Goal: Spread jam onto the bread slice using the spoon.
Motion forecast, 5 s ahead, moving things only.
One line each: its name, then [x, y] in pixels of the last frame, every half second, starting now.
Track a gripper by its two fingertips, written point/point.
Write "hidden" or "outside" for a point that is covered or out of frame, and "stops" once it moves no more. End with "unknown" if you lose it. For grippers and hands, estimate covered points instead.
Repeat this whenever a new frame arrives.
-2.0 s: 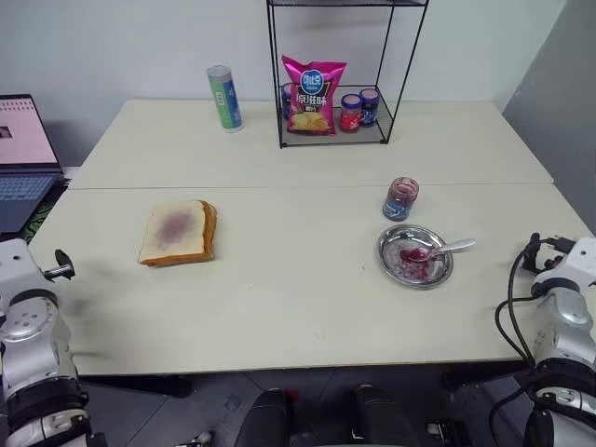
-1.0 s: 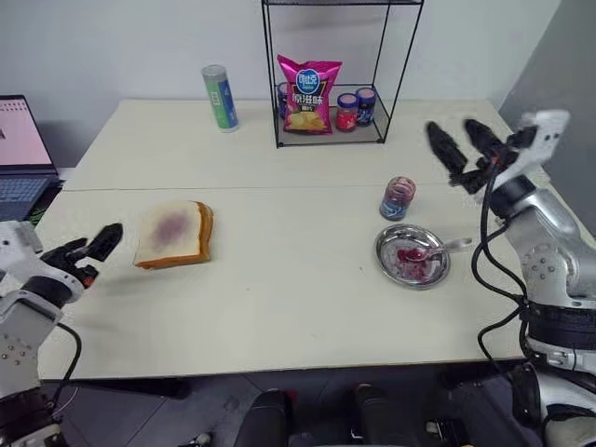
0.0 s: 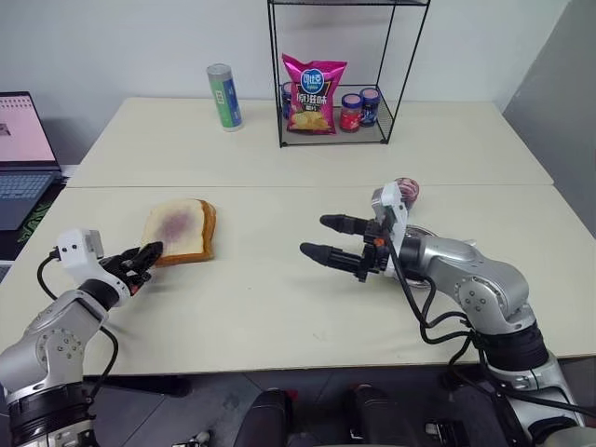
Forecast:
white bread slice: [173, 231] [172, 232] [212, 239] [263, 250] [313, 261] stops
metal spoon: [440, 250] [440, 250] hidden hidden hidden hidden [440, 250] [440, 250] [440, 250] [440, 250] [445, 223]
left gripper: [161, 243]/[154, 248] [149, 250]/[146, 254] [188, 250]/[185, 255] [238, 254]/[234, 258] [289, 258]/[284, 261] [286, 251]/[264, 241] [315, 258]/[296, 224] [361, 275]/[346, 231] [370, 277]/[355, 233] [367, 280]/[350, 236] [365, 268]/[346, 225]
right gripper: [300, 247]/[319, 220] [297, 238]/[319, 211] [305, 239]/[326, 213] [318, 243]/[338, 217] [331, 246]/[351, 221] [336, 239]/[358, 216] [381, 244]/[404, 235] [441, 254]/[447, 257] [459, 230]/[466, 244] [455, 222]/[463, 249] [461, 194]/[467, 217]

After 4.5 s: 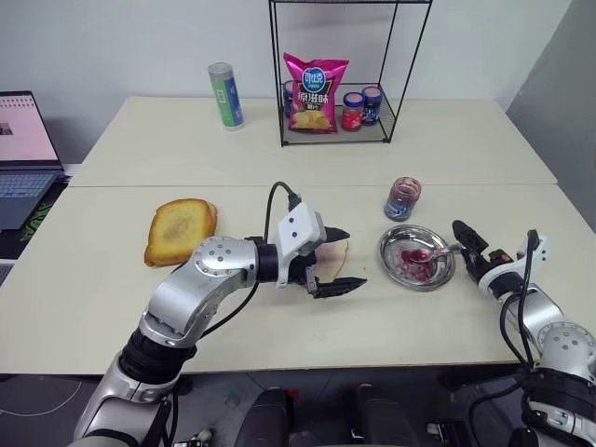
metal spoon: [440, 250] [445, 223] [450, 196] [448, 171] [430, 173] [413, 177] [415, 175] [418, 174] [424, 173] stops
left gripper: [367, 280]/[350, 236] [365, 268]/[346, 225] [362, 256]/[342, 215] [362, 240]/[339, 201] [360, 238]/[336, 200] [358, 239]/[334, 201] [357, 238]/[333, 200] stops
right gripper: [455, 222]/[463, 249] [461, 194]/[467, 217] [467, 166]/[471, 185] [462, 142]/[466, 157] [434, 146]/[439, 161] [408, 154]/[414, 168] [414, 153]/[420, 166] [421, 152]/[425, 165] [429, 152]/[432, 165] stops

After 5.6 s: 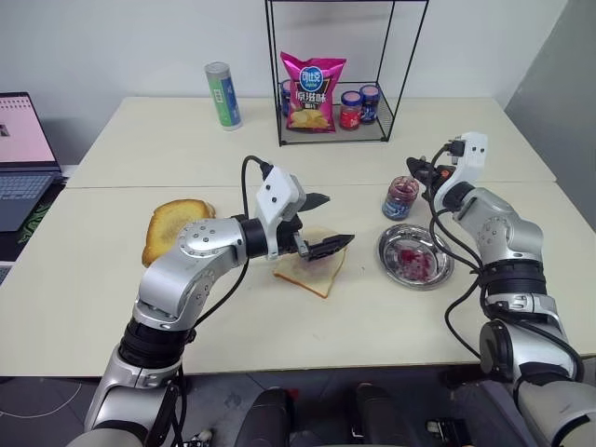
metal spoon: [411, 182] [413, 180] [417, 177] [419, 174] [413, 162] [399, 138] [316, 217] [308, 232] [311, 240] [320, 238] [328, 233]
left gripper: [355, 236]/[330, 198] [355, 236]/[330, 198] [355, 236]/[330, 198] [355, 236]/[330, 198] [350, 233]/[325, 195] [337, 226]/[312, 189] [285, 285]/[257, 254] [291, 283]/[260, 254] [290, 283]/[258, 254] [287, 280]/[256, 251] [287, 275]/[255, 246]
right gripper: [408, 159]/[413, 172] [416, 159]/[420, 172] [425, 156]/[428, 169] [429, 153]/[432, 166] [429, 136]/[432, 151] [423, 102]/[426, 121] [300, 195]/[310, 204] [288, 218]/[299, 220] [294, 226]/[303, 226] [304, 224]/[313, 224] [313, 219]/[322, 220]

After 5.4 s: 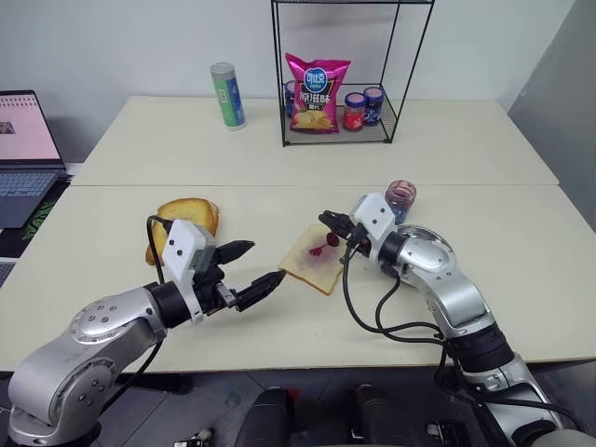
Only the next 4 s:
metal spoon: [334, 230] [339, 210] [326, 222] [330, 236] [349, 226] [370, 202] [437, 212] [436, 231] [435, 250]
left gripper: [286, 272]/[254, 243] [285, 270]/[253, 243] [283, 270]/[252, 241] [283, 270]/[252, 241] [285, 267]/[256, 238] [308, 262]/[283, 228] [371, 268]/[356, 222] [369, 276]/[355, 231] [367, 284]/[354, 239]
right gripper: [319, 216]/[329, 217] [329, 190]/[338, 196] [327, 197]/[333, 210] [334, 210]/[340, 223] [356, 201]/[361, 216] [382, 174]/[386, 191] [455, 184]/[458, 203] [461, 201]/[460, 224] [467, 219]/[463, 245]

